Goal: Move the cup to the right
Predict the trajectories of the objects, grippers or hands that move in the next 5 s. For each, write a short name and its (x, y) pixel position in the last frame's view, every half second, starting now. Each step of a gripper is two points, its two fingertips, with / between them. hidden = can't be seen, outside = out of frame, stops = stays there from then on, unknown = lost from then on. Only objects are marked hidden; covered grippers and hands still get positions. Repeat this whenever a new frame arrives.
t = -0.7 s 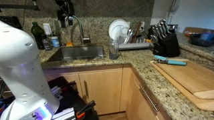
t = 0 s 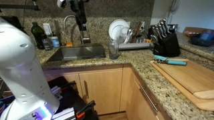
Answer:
clear plastic cup: (114, 50) (114, 50) (114, 50) (114, 50) (114, 50) (114, 50) (114, 50) (114, 50) (114, 50) (114, 49) (121, 49)
black robot gripper: (85, 30)/(81, 31) (93, 30)/(90, 30) (102, 31)/(99, 29) (106, 32)/(103, 29) (109, 33)/(103, 30) (110, 38)/(103, 36) (114, 40)/(108, 37) (115, 42)/(109, 40) (114, 43)/(111, 42) (111, 41)/(109, 40) (117, 40)/(115, 40)

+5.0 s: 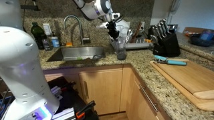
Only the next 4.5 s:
clear plastic cup: (121, 49) (137, 40) (154, 31) (157, 32) (167, 36) (180, 40) (184, 52) (197, 67) (196, 68) (196, 68)
black robot gripper: (117, 40)/(115, 40) (135, 29)/(133, 29) (153, 19)/(150, 18) (156, 19)/(153, 18) (166, 24)/(164, 22) (180, 27)/(178, 25) (188, 40)/(186, 38) (203, 55)/(205, 53) (203, 57)/(210, 54) (204, 57)/(213, 54)

